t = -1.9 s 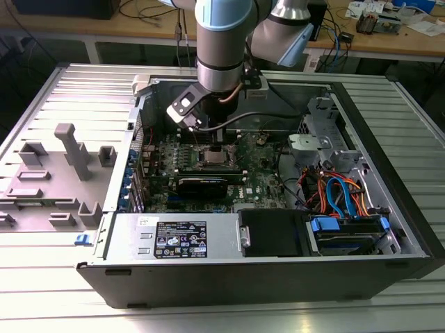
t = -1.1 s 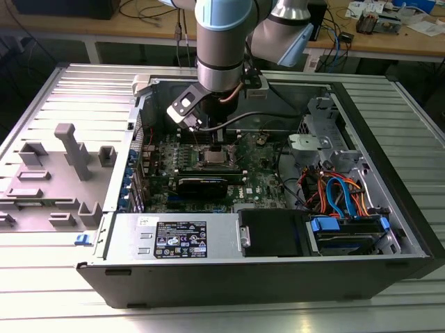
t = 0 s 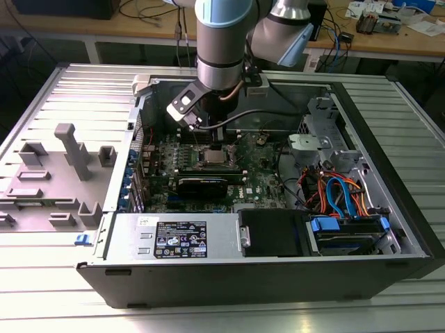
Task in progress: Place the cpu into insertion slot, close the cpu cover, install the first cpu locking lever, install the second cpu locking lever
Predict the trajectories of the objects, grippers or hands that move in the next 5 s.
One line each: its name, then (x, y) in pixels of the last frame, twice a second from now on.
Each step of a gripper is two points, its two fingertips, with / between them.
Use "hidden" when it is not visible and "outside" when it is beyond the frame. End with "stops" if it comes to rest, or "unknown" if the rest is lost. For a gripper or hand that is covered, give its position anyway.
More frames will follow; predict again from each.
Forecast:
gripper: (215, 149)/(215, 148) (215, 148)/(215, 148) (215, 147)/(215, 147) (215, 147)/(215, 147) (215, 147)/(215, 147) (215, 146)/(215, 146) (216, 144)/(216, 144) (216, 144)/(216, 144) (216, 141)/(216, 141) (216, 138)/(216, 138) (216, 135)/(216, 135)

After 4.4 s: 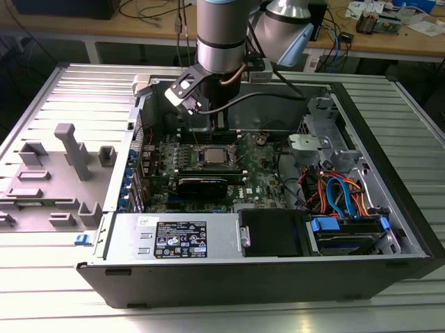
gripper: (216, 139)/(216, 138) (216, 135)/(216, 135) (216, 135)/(216, 135) (218, 135)/(218, 135) (221, 135)/(221, 135) (222, 135)/(222, 135) (223, 135)/(223, 135) (223, 135)/(223, 135) (225, 135)/(225, 135) (227, 134)/(227, 134) (230, 134)/(230, 133)

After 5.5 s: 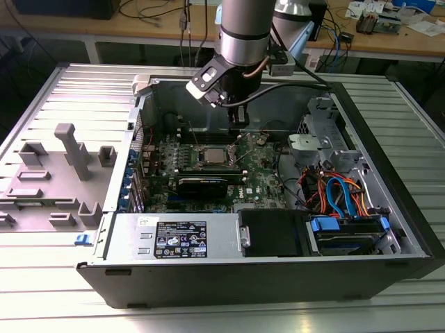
gripper: (233, 134)/(233, 133) (236, 134)/(236, 133) (237, 134)/(237, 133) (237, 134)/(237, 133) (238, 134)/(238, 133) (240, 134)/(240, 134) (245, 134)/(245, 134) (246, 134)/(246, 134) (248, 134)/(248, 134) stops

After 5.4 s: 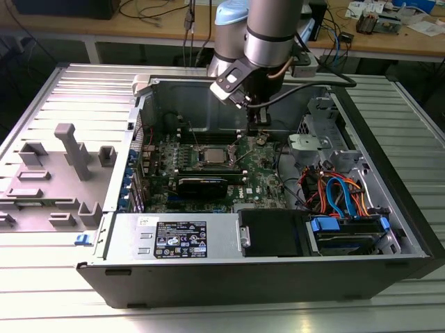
gripper: (252, 134)/(252, 134) (256, 135)/(256, 134) (261, 137)/(261, 137) (262, 141)/(262, 140) (261, 142)/(261, 142) (259, 142)/(259, 142) (257, 142)/(257, 142) (256, 142)/(256, 142) stops

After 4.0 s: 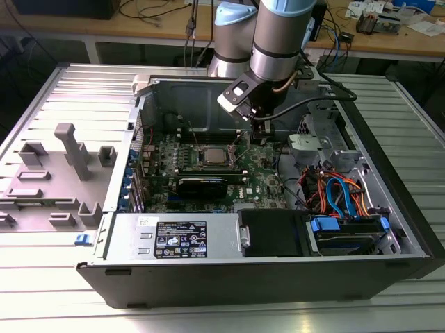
gripper: (256, 142)/(256, 142) (255, 142)/(255, 142) (253, 142)/(253, 142) (251, 142)/(251, 142) (249, 142)/(249, 142) (248, 142)/(248, 142) (246, 142)/(246, 142) (245, 142)/(245, 142) stops

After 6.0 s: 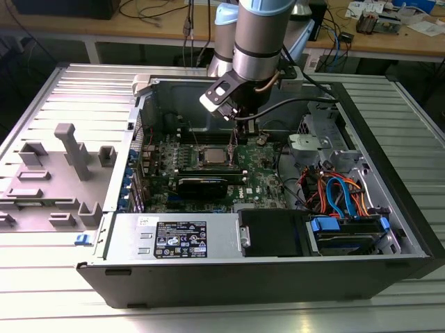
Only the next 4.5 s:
metal CPU cover frame: (233, 144) (232, 144) (229, 146) (218, 154) stops
gripper: (242, 142)/(241, 142) (240, 142)/(240, 142) (239, 142)/(239, 142) (237, 142)/(237, 142) (237, 142)/(237, 142) (236, 142)/(236, 142) (233, 142)/(233, 142) (228, 143)/(228, 143) (225, 144)/(225, 144) (223, 144)/(223, 144)

